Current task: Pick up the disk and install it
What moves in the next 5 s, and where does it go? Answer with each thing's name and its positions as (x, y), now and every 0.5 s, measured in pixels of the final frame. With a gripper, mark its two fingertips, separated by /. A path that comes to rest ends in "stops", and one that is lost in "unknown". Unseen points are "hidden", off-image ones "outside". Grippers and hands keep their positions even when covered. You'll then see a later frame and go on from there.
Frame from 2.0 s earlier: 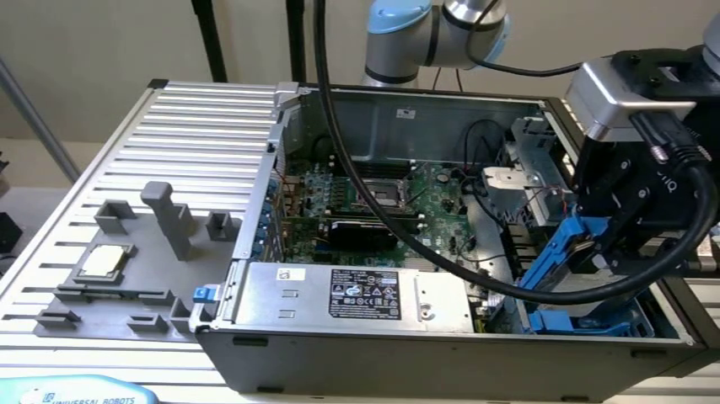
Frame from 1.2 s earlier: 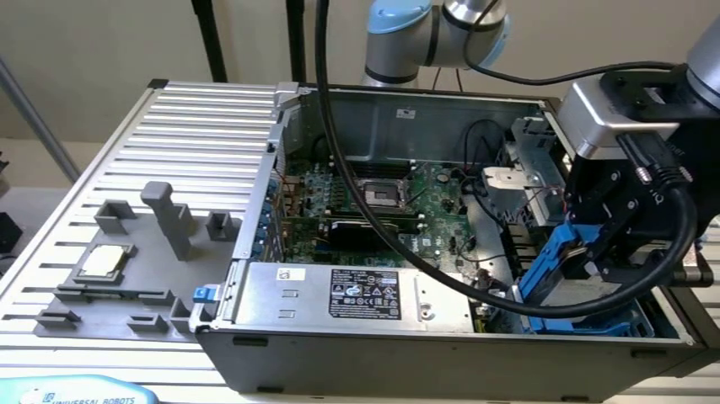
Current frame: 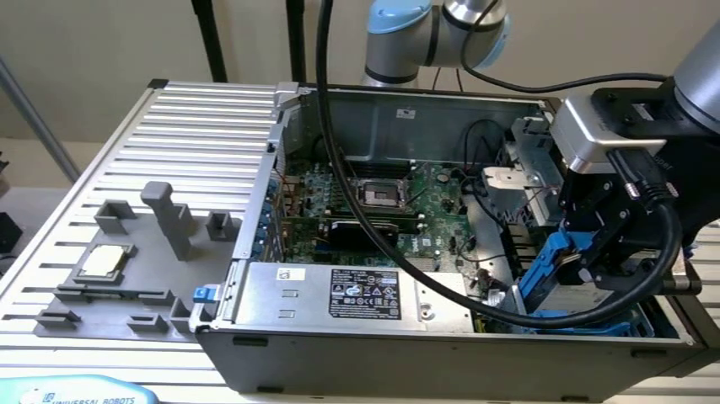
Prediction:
gripper: (559, 256)/(568, 278) (558, 257)/(568, 279) (558, 256)/(568, 279) (556, 249)/(572, 286) (561, 249)/(578, 286) (581, 248)/(599, 286) (601, 246)/(621, 283) (608, 245)/(628, 282) (606, 245)/(625, 282) (599, 248)/(618, 283) (594, 246)/(612, 282)

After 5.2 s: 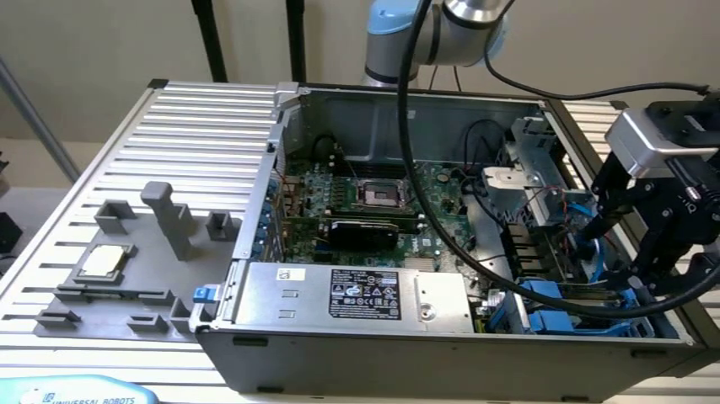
gripper: (591, 242)/(612, 283) (589, 239)/(614, 287) (585, 245)/(610, 294) (592, 250)/(618, 299) (606, 254)/(634, 304) (613, 257)/(641, 308) (613, 261)/(641, 311) (612, 267)/(636, 309) (611, 266)/(634, 306) (612, 268)/(631, 300) (613, 271)/(628, 294)

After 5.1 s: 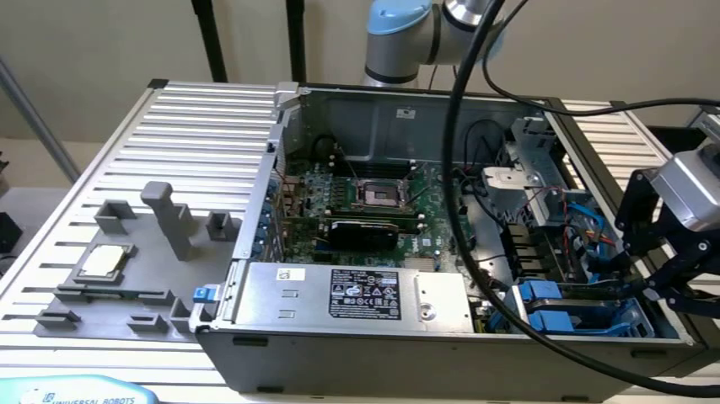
gripper: (613, 271)/(628, 294) (612, 270)/(627, 294) (614, 274)/(626, 291) (615, 275)/(624, 289) (618, 279)/(622, 285) (617, 276)/(621, 283) (603, 274)/(607, 280) (588, 273)/(592, 279) stops

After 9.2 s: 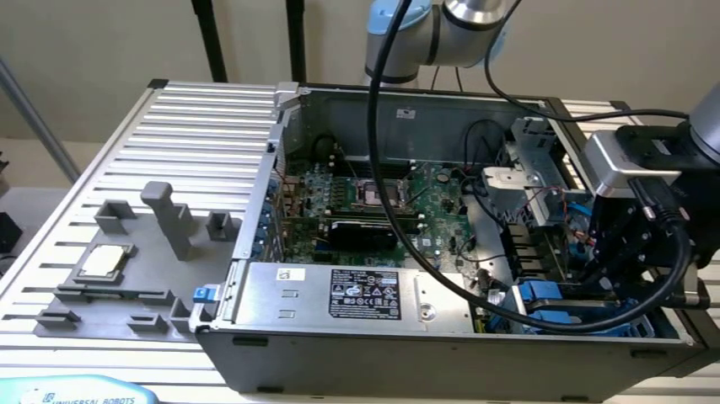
gripper: (589, 283)/(591, 289) (588, 284)/(591, 290) (587, 279)/(593, 293) (595, 271)/(601, 284) (607, 257)/(614, 271) (609, 252)/(616, 266) (593, 247)/(599, 261) (581, 244)/(587, 257) (575, 246)/(581, 259) (572, 248)/(577, 261) (569, 249)/(574, 262)

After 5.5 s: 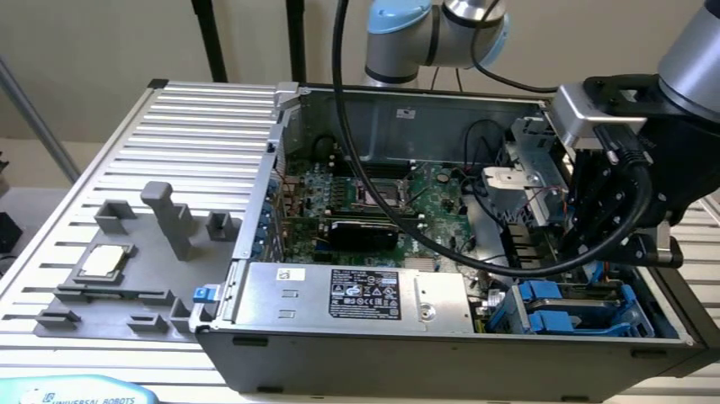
gripper: (568, 254)/(571, 259) (567, 255)/(570, 260) (566, 256)/(568, 261) (567, 259)/(570, 265) (569, 264)/(572, 270) (570, 268)/(572, 273) (575, 271)/(577, 277) (575, 275)/(578, 281) stops

